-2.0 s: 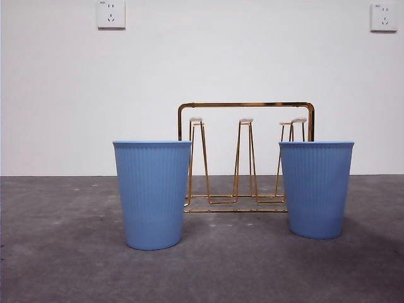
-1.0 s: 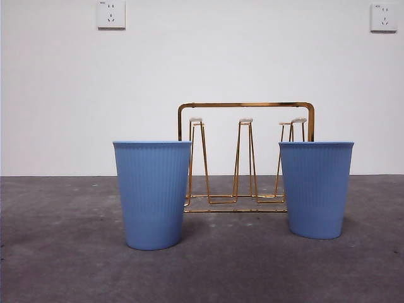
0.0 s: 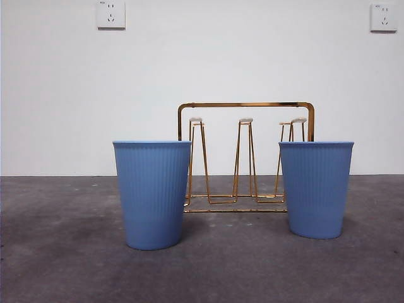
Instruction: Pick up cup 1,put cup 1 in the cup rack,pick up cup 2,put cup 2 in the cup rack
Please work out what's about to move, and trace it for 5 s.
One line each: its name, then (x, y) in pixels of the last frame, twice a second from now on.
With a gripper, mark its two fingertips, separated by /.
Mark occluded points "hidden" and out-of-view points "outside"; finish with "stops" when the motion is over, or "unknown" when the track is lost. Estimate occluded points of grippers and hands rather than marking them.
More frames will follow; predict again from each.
blue ribbed cup: (316, 187) (315, 186) (312, 181) (314, 16) hidden hidden hidden hidden hidden (301, 5) (289, 23)
right gripper: outside (336, 91)/(384, 113) (339, 155)/(348, 158) outside outside outside outside outside outside outside outside

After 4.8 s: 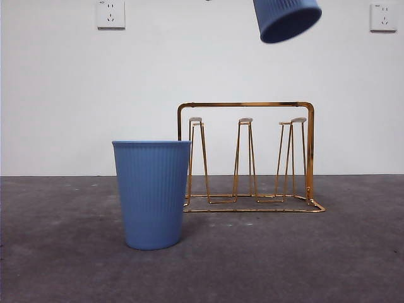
blue ribbed cup: (286, 11) (294, 44) (301, 73) (301, 100) (301, 130) (302, 153) (303, 154) (304, 154) (296, 155) stops
left gripper: outside outside (279, 62)/(316, 53) (280, 88)/(318, 82) (280, 116)/(318, 113) (280, 137)/(318, 136) (279, 141)/(323, 139) (276, 151)/(332, 148) (275, 161)/(334, 154) (295, 178)/(365, 157) outside

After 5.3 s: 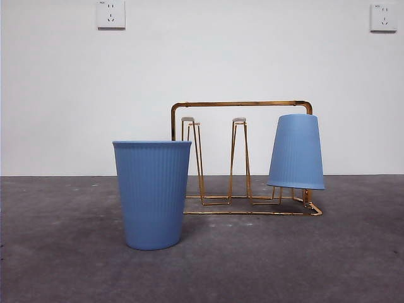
blue ribbed cup: (152, 191) (152, 191) (154, 189) (170, 159) (236, 5) hidden hidden hidden hidden hidden hidden
right gripper: outside (192, 77)/(217, 99) (178, 143)/(199, 153) (191, 170)/(198, 174) outside outside outside outside outside outside outside

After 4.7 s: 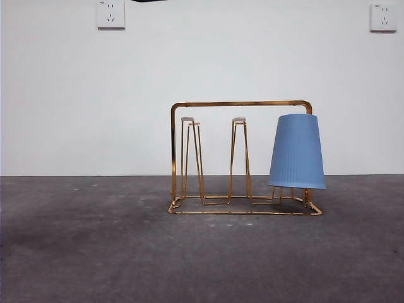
blue ribbed cup: hidden hidden (151, 15) (172, 44) (184, 70) (186, 93) (187, 118) (186, 140) (186, 153) stops
left gripper: outside outside outside outside (164, 57)/(208, 56) (167, 79)/(211, 81) (169, 102)/(212, 106) (169, 123)/(211, 128) (162, 149)/(210, 154) (142, 163)/(201, 161) (126, 155)/(189, 146)

